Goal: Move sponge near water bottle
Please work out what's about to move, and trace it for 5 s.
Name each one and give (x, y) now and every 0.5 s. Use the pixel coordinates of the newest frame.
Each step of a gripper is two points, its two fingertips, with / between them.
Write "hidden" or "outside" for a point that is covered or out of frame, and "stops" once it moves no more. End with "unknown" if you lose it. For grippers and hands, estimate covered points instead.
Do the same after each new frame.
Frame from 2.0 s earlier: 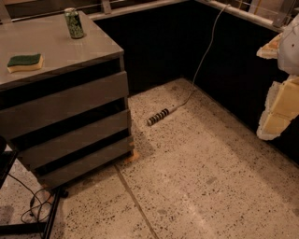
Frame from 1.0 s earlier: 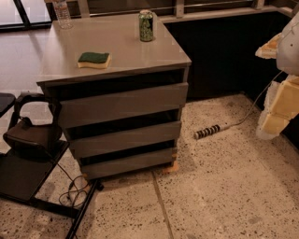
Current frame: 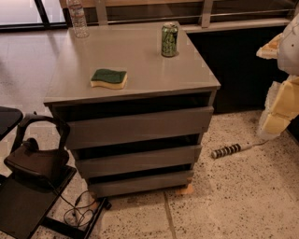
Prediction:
green and yellow sponge: (109, 79) (106, 92) (103, 108) (85, 129) (36, 159) (97, 141) (117, 135) stops
robot gripper: (257, 54)/(263, 135) (258, 54)/(263, 135) (258, 54)/(263, 135) (258, 54)/(262, 135) (258, 54)/(263, 135) (258, 54)/(263, 135) (257, 54)/(263, 135) (240, 58)/(244, 132) (214, 71)/(211, 135) (194, 80)/(184, 143) (184, 87)/(170, 149)

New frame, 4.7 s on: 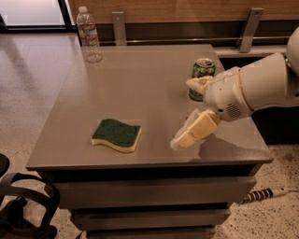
green and yellow sponge: (117, 135) (117, 135) (117, 135) (117, 135) (117, 135) (117, 135) (116, 134) (115, 131) (114, 128) stops
robot gripper: (187, 83)/(174, 146) (183, 89)/(168, 150) (179, 95)/(161, 154) (172, 101)/(152, 158) (159, 106)/(137, 160) (148, 108)/(126, 161) (141, 111)/(120, 156) (135, 113)/(118, 148) (129, 116)/(115, 140) stops

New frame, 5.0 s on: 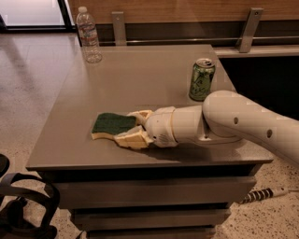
green and yellow sponge: (114, 127) (115, 118) (119, 107) (128, 94) (141, 79) (138, 73) (136, 67) (130, 66) (118, 63) (114, 62) (112, 61)
robot gripper: (128, 115)/(115, 139) (131, 109)/(115, 129) (135, 101)/(118, 118) (144, 90)/(125, 105) (156, 75)/(137, 89) (153, 70)/(135, 82) (150, 64)/(132, 75) (145, 63)/(126, 74) (132, 61)/(114, 70) (128, 60)/(111, 68) (126, 59)/(108, 67)

